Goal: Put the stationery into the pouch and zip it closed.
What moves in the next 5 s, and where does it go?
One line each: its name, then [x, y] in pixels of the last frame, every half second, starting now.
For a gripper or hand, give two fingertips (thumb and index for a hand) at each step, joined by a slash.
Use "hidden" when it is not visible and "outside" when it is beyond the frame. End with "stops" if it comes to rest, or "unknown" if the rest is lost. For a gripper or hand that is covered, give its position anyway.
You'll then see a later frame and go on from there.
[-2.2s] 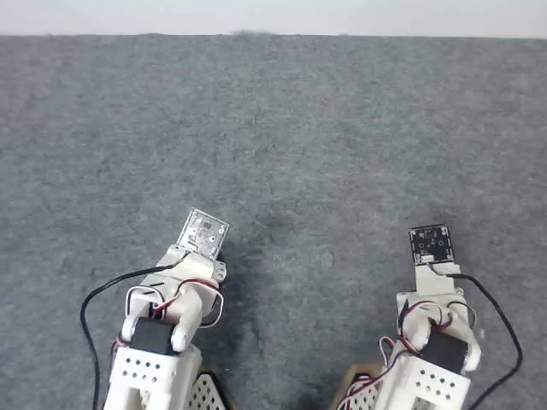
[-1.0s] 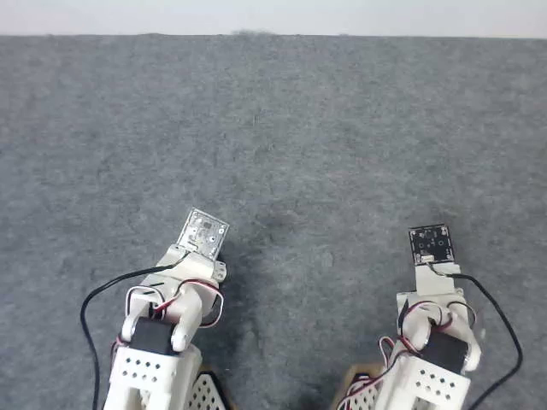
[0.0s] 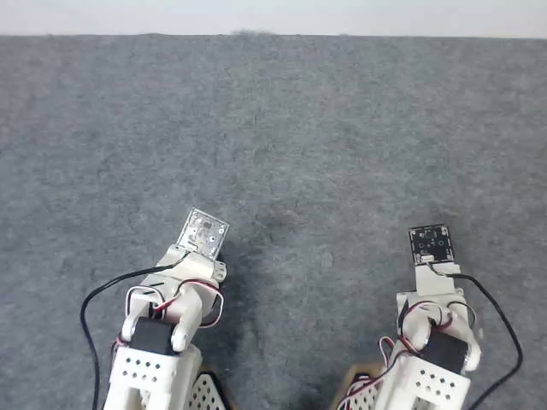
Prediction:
blue mesh zipper pouch: hidden hidden hidden hidden hidden hidden [174, 179] [282, 205] [318, 223] [322, 225] [316, 218]
green and white glue stick: hidden hidden hidden hidden hidden hidden [266, 173] [310, 203] [397, 172] [402, 195] [411, 207]
green and black marker: hidden hidden hidden hidden hidden hidden [248, 167] [297, 195] [367, 178] [376, 201] [386, 212]
pink eraser: hidden hidden hidden hidden hidden hidden hidden hidden [386, 210] [386, 239] hidden
white and cream pen: hidden hidden hidden hidden hidden hidden [244, 154] [295, 182] [375, 158] [384, 184] [389, 202]
light blue pen: hidden hidden hidden hidden hidden hidden hidden hidden [384, 214] [378, 231] [387, 242]
human hand: outside outside outside outside outside outside [267, 181]/[237, 142] [319, 201]/[299, 164] [417, 180]/[400, 189] [415, 191]/[405, 217] outside

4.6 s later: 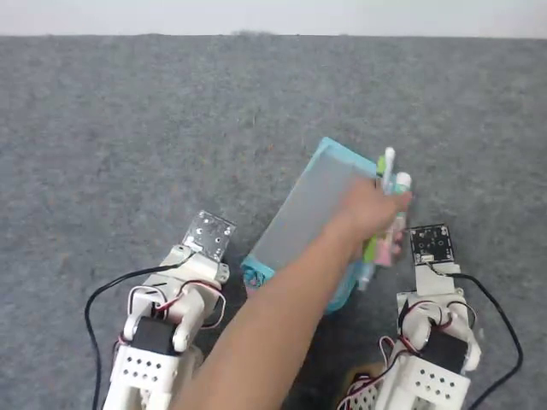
blue mesh zipper pouch: [321, 225] [314, 216] [307, 208] [303, 203] stops
green and white glue stick: [398, 205] [415, 207] [431, 209] [441, 210] stops
green and black marker: [375, 209] [389, 213] [403, 216] [411, 218] stops
pink eraser: [385, 246] hidden hidden hidden hidden hidden hidden hidden hidden [432, 266] [432, 266]
white and cream pen: [383, 195] [391, 204] [399, 213] [404, 219] stops
light blue pen: [377, 236] [390, 243] [403, 250] [411, 255] stops
right gripper: [418, 255]/[425, 254] [418, 255]/[425, 254] [418, 255]/[425, 254] [418, 255]/[425, 254] [418, 255]/[425, 254] [418, 255]/[425, 254] [418, 255]/[425, 254] [418, 255]/[425, 254] [419, 252]/[426, 251] [445, 242]/[452, 241] [457, 209]/[465, 209]

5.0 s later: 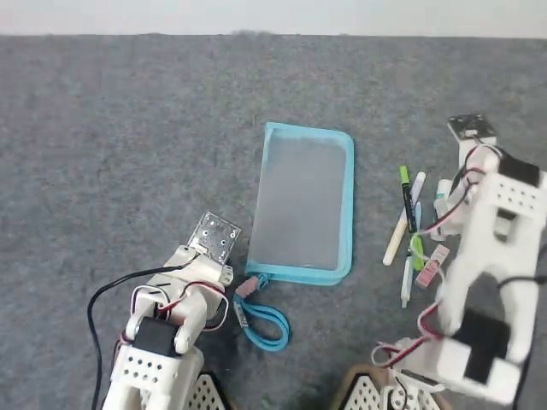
green and white glue stick: [441, 210] [441, 210] [441, 210] hidden hidden hidden [519, 242] [519, 242] hidden hidden [519, 242]
green and black marker: [411, 218] [411, 218] [411, 218] [411, 218] [411, 218] [411, 218] [411, 218] [409, 218] [444, 214] [479, 220] [499, 225]
pink eraser: [432, 266] [432, 266] [432, 266] [432, 266] [432, 266] [432, 266] hidden [432, 266] [445, 275] [449, 278] [450, 278]
right gripper: [457, 209]/[465, 209] [435, 210]/[457, 210] [432, 220]/[453, 220] [440, 213]/[462, 214] [449, 206]/[470, 207] [458, 198]/[479, 201] [405, 206]/[429, 203] [402, 218]/[417, 215] [440, 216]/[450, 215] [475, 223]/[484, 222] [484, 234]/[496, 234]

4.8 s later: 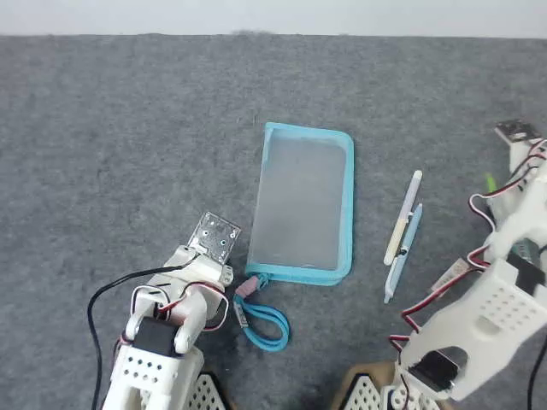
right gripper: [495, 229]/[504, 228] [468, 241]/[483, 244] [441, 254]/[462, 260] [433, 264]/[455, 271] [437, 272]/[458, 278] [454, 266]/[472, 270] [488, 230]/[504, 231] [477, 236]/[496, 234] [444, 227]/[467, 225] [396, 214]/[420, 215] [388, 223]/[409, 225]

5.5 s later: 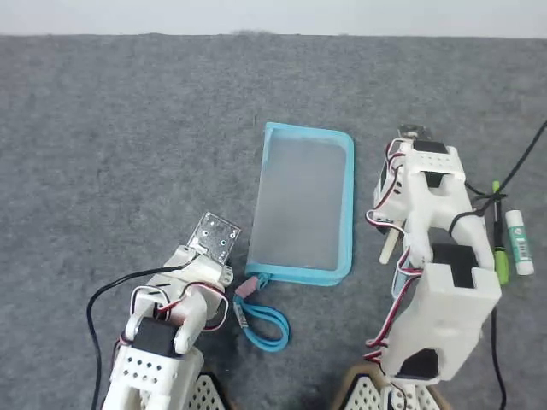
white and cream pen: [401, 217] [425, 195] [491, 222] [490, 230] [490, 233] hidden [490, 233] stops
light blue pen: [405, 255] [405, 255] [405, 255] [405, 255] [405, 255] [405, 255] [416, 248] [442, 231] [458, 225] [457, 232] [457, 232]
right gripper: [392, 225]/[404, 228] [417, 208]/[427, 209] [486, 237]/[497, 236] [485, 239]/[498, 238] [463, 235]/[478, 235] [416, 237]/[435, 237] [408, 244]/[424, 242] [436, 229]/[448, 228] [453, 222]/[465, 220] [425, 231]/[437, 228] [356, 250]/[368, 244]

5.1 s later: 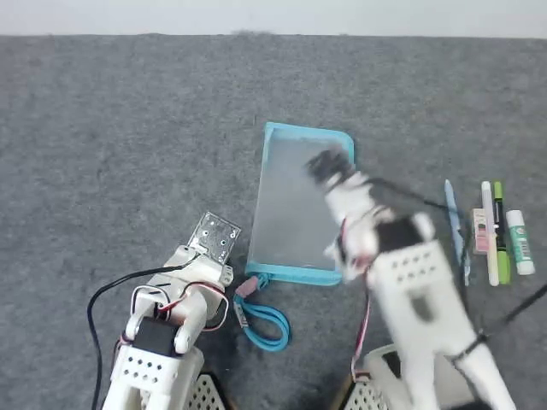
blue mesh zipper pouch: [303, 203] [303, 203] [303, 201] [303, 200] [303, 200] [306, 192] [311, 177] [312, 177] [315, 170] [323, 146] [323, 146]
right gripper: [342, 254]/[355, 248] [314, 269]/[330, 260] [324, 249]/[338, 240] [321, 249]/[334, 241] [305, 273]/[318, 265] [326, 248]/[336, 242] [346, 209]/[355, 205] [331, 230]/[340, 224] [323, 237]/[332, 231] [333, 204]/[342, 200] [301, 225]/[309, 221]

